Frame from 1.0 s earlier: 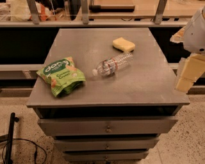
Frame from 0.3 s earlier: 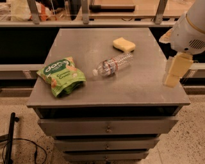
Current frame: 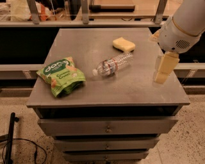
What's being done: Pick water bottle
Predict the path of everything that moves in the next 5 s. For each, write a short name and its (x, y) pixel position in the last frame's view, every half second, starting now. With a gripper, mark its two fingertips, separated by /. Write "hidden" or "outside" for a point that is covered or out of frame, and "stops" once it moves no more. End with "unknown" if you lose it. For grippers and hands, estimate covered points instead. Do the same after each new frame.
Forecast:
robot gripper: (157, 85)/(150, 39) (149, 82)/(140, 38) (148, 81)/(138, 37) (145, 76)/(134, 34) (143, 70)/(130, 30) (137, 70)/(124, 33) (132, 69)/(118, 37) (128, 69)/(113, 40) (126, 71)/(111, 44) (124, 72)/(110, 46) (121, 73)/(110, 53)

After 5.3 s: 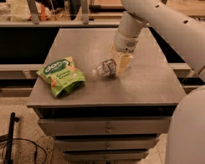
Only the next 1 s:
clear plastic water bottle: (114, 66) (117, 61) (119, 56)
robot gripper: (119, 74)/(110, 58) (120, 69)/(113, 54) (121, 64)/(116, 50)

